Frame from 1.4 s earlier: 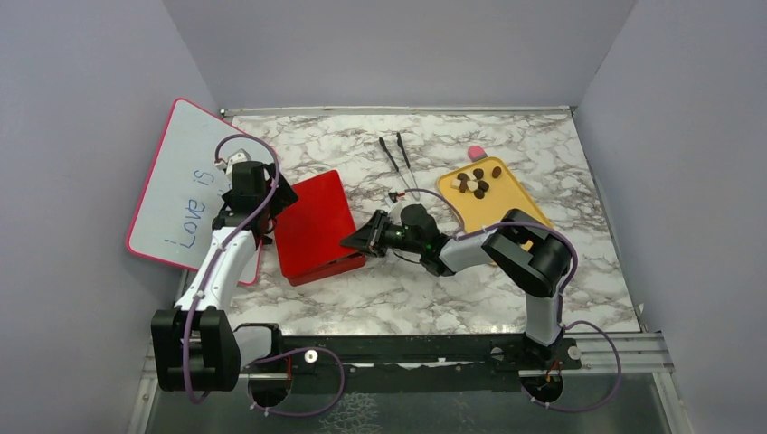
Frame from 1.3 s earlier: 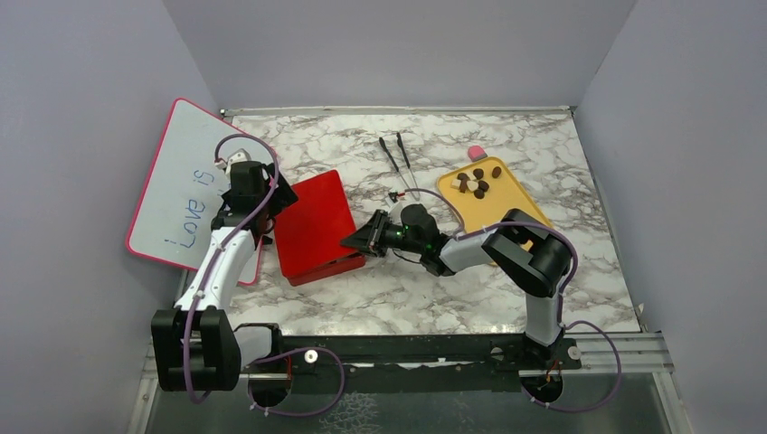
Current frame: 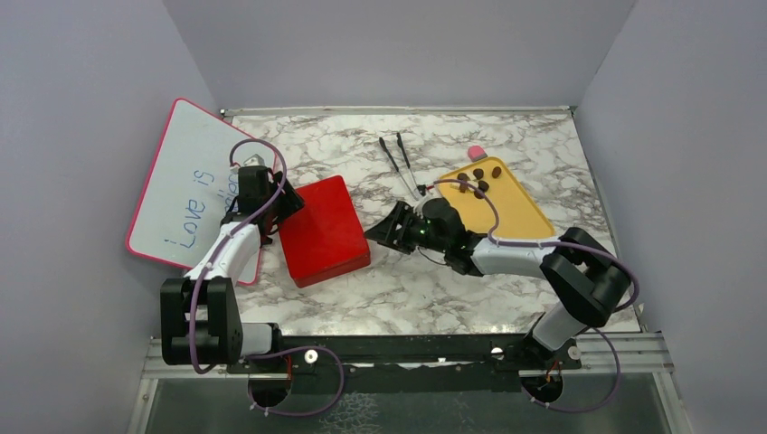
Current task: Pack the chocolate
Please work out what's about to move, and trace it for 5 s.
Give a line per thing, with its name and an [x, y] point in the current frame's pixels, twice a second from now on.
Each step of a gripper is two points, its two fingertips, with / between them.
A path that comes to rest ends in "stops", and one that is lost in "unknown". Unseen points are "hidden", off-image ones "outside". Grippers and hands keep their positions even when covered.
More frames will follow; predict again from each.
red box lid: [321, 229] [322, 229] [324, 230] [327, 230] [332, 229] stops
red box base: [322, 234] [323, 234] [325, 234] [329, 235] [333, 234] stops
robot's left gripper: [284, 210]/[302, 199] [287, 208]/[305, 195] [292, 208]/[310, 193] [272, 217]/[291, 203] [279, 212]/[288, 205] [290, 214]/[301, 206] [290, 195]/[298, 190] [301, 194]/[304, 193] [305, 193]/[308, 191] [307, 192]/[310, 190] [295, 174]/[302, 169]
robot's right gripper: [365, 234]/[377, 240] [361, 236]/[377, 237] [367, 239]/[374, 239] [370, 239]/[377, 238] [371, 239]/[376, 239] [387, 250]/[393, 250] [387, 220]/[389, 219] [363, 187]/[363, 187] [355, 176]/[355, 176] [356, 182]/[356, 182] [357, 171]/[357, 171]

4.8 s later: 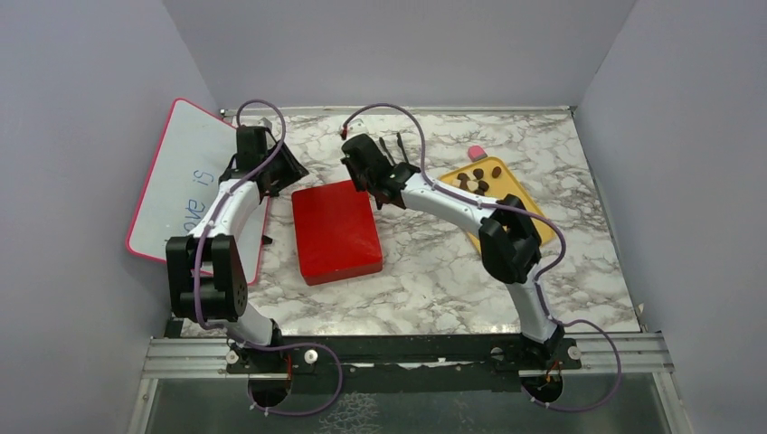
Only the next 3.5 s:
robot's left gripper: [299, 175]/[306, 171] [301, 187]/[306, 184] [294, 177]/[298, 175] [295, 190]/[297, 189] [299, 183]/[307, 179] [326, 205]/[346, 206] [336, 204]/[362, 217] [332, 197]/[357, 215]
robot's right gripper: [358, 175]/[358, 175] [357, 179]/[357, 179] [360, 173]/[360, 173] [361, 194]/[361, 194] [373, 218]/[373, 218] [381, 250]/[385, 249] [407, 230]/[436, 219] [457, 223]/[484, 217]

